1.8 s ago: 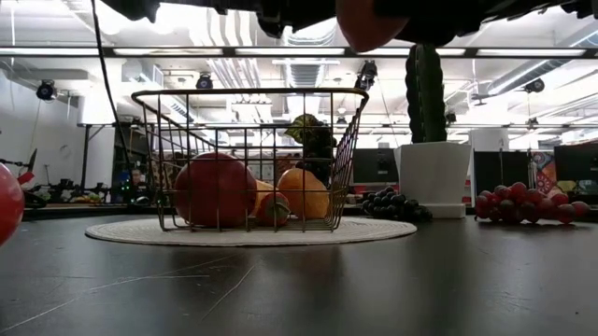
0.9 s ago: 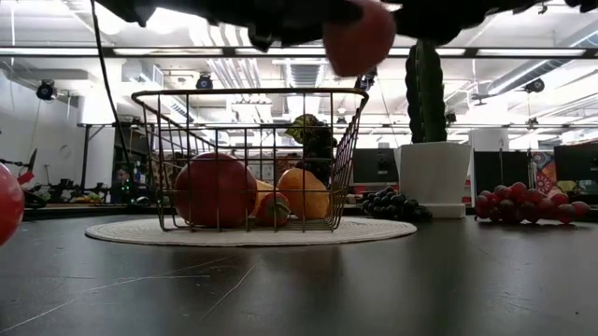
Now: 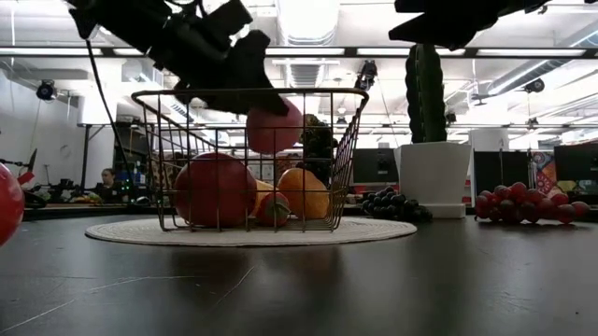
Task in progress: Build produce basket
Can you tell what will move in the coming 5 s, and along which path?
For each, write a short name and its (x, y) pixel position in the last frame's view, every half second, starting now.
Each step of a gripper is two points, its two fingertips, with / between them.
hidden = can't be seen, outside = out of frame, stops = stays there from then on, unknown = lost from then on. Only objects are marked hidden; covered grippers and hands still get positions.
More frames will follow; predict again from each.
pink peach: (275, 125) (271, 139) (270, 143) (274, 163) (275, 172) stops
dark grape bunch with leaf: (313, 152) (313, 152) (313, 152) (311, 156) (305, 170) stops
left gripper: (288, 112)/(264, 115) (286, 126)/(256, 130) (285, 130)/(255, 137) (289, 124)/(257, 135) (291, 104)/(264, 118) (290, 97)/(270, 102) (291, 78)/(277, 82) (289, 49)/(282, 53) outside outside outside
right gripper: (394, 4)/(388, 35) (394, 4)/(388, 35) (394, 4)/(388, 35) (395, 6)/(388, 37) (397, 13)/(391, 41) (397, 15)/(391, 45) (394, 21)/(391, 52) (392, 29)/(391, 60) (393, 33)/(391, 59) (393, 35)/(390, 58) outside

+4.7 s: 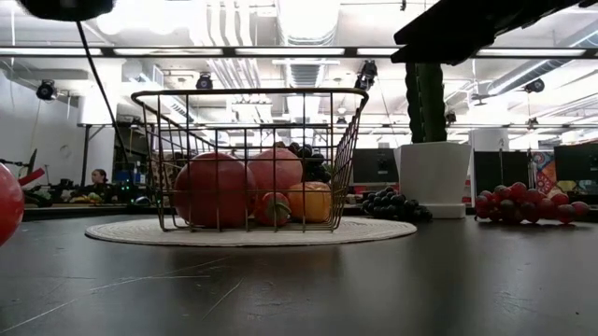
red-orange mango: (2, 203) (2, 203) (2, 203) (1, 203) (1, 203) (19, 143) (80, 20) (190, 6) (242, 0) (248, 0) (260, 5)
right gripper: (393, 37)/(391, 59) outside outside outside outside (342, 0)/(347, 3) (343, 0)/(347, 5) outside outside outside outside

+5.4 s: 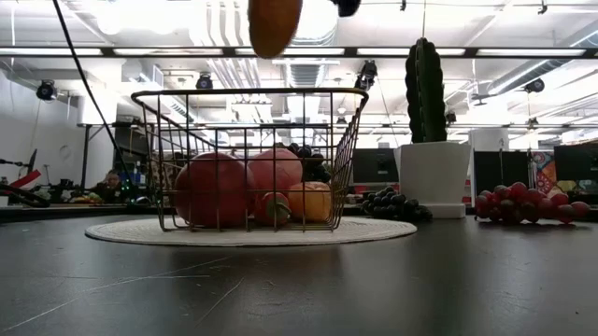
red-orange mango: (275, 11) (303, 97) (309, 130) (290, 182) stops
right gripper: outside (281, 53)/(297, 67) (281, 88)/(297, 97) (284, 102)/(299, 118) (310, 54)/(316, 75) (323, 35)/(326, 58) (327, 36)/(328, 58) (329, 41)/(330, 62) (330, 45)/(332, 66) (330, 46)/(332, 66) (333, 38)/(330, 61)

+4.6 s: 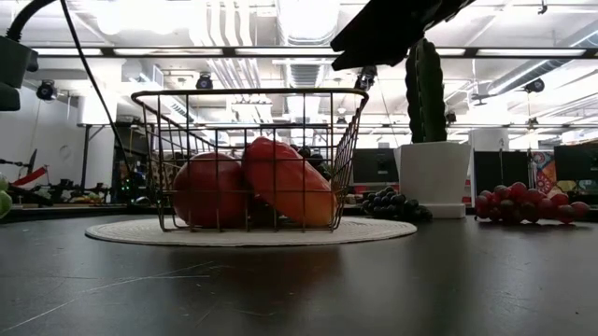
green pear: (0, 196) hidden hidden (227, 0) (243, 3) (268, 7) (279, 9) (281, 8) (288, 25) (296, 47) (302, 92)
left gripper: outside outside outside outside (262, 0)/(257, 11) (276, 3)/(270, 17) (286, 6)/(280, 22) (284, 5)/(277, 16) (275, 21)/(269, 29) (265, 42)/(259, 47) (258, 45)/(253, 50)
right gripper: (330, 46)/(332, 66) (333, 36)/(329, 60) (337, 26)/(327, 54) (313, 8)/(316, 17) (297, 0)/(307, 0) (292, 0)/(302, 0) (284, 0)/(296, 0) (275, 0)/(287, 0) (276, 9)/(287, 14) (280, 20)/(289, 31) (281, 65)/(290, 74)

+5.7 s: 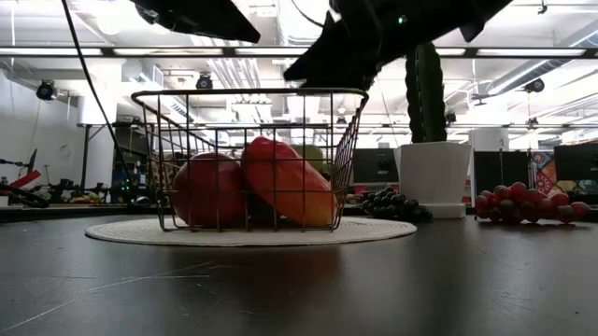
left gripper: (260, 35)/(256, 40) (237, 1)/(235, 7) (225, 17)/(222, 21) outside outside outside outside outside outside outside outside
right gripper: (284, 77)/(298, 90) (323, 48)/(326, 63) (329, 35)/(323, 52) (330, 39)/(324, 54) (331, 41)/(324, 55) (331, 42)/(324, 56) (332, 44)/(325, 58) (333, 45)/(325, 59) (335, 54)/(333, 63) (346, 64)/(349, 68) (367, 65)/(370, 69)

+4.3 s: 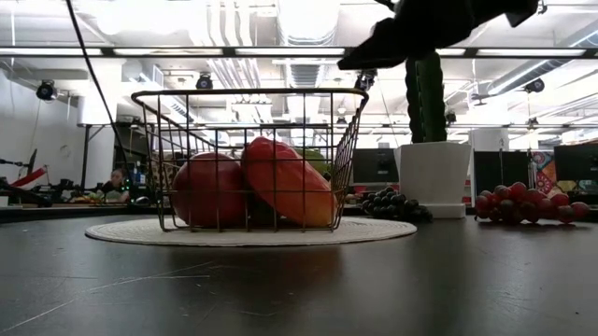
green apple: hidden hidden (230, 140) (231, 148) (232, 158) stops
left gripper: outside outside (231, 135)/(234, 132) (232, 144)/(235, 139) (236, 142)/(234, 136) (274, 80)/(268, 79) (323, 10)/(320, 14) (316, 15)/(312, 21) (313, 16)/(310, 22) (300, 5)/(298, 11) (275, 1)/(272, 3)
right gripper: (337, 63)/(340, 67) (359, 65)/(362, 68) (380, 66)/(383, 70) (389, 67)/(392, 71) (389, 69)/(392, 73) (389, 70)/(392, 74) (388, 69)/(391, 73) (389, 71)/(392, 75) (413, 105)/(421, 105) (469, 146)/(497, 145) (495, 193)/(517, 190)

